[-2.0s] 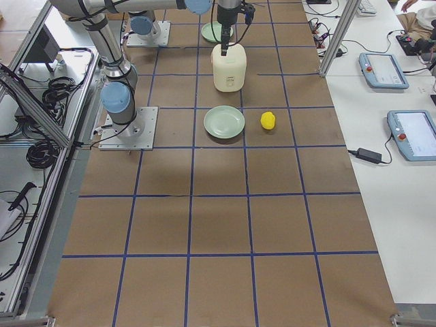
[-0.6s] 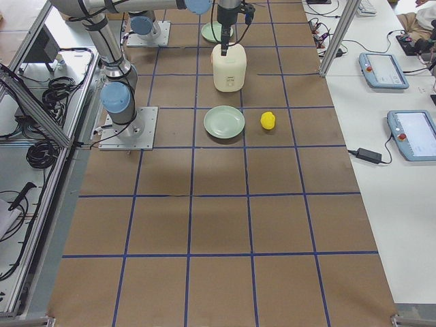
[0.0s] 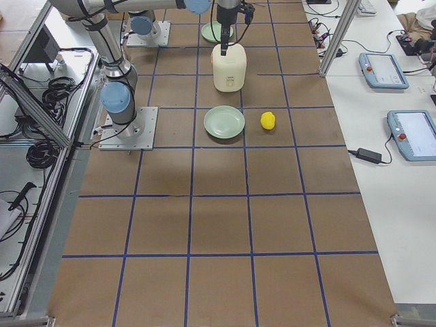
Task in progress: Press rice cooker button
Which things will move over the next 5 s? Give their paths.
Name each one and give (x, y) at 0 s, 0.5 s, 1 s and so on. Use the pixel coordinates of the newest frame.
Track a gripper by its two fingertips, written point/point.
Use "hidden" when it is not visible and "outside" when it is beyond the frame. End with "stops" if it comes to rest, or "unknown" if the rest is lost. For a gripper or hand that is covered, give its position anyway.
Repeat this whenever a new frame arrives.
black robot gripper: (223, 55)/(225, 55) (223, 55)/(225, 55) (225, 53)/(227, 53) (227, 50)/(229, 50) (229, 48)/(231, 48) (229, 52)/(231, 52) (230, 57)/(232, 57) (230, 60)/(232, 60) stops

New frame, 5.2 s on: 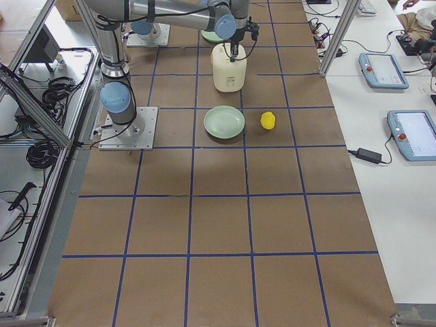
cream rice cooker: (229, 67) (229, 65) (229, 60) stops
black robot gripper: (232, 62)/(234, 62) (234, 56)/(236, 56) (235, 44)/(237, 44) (235, 43)/(237, 43) (235, 48)/(237, 48) (234, 52)/(236, 52) stops

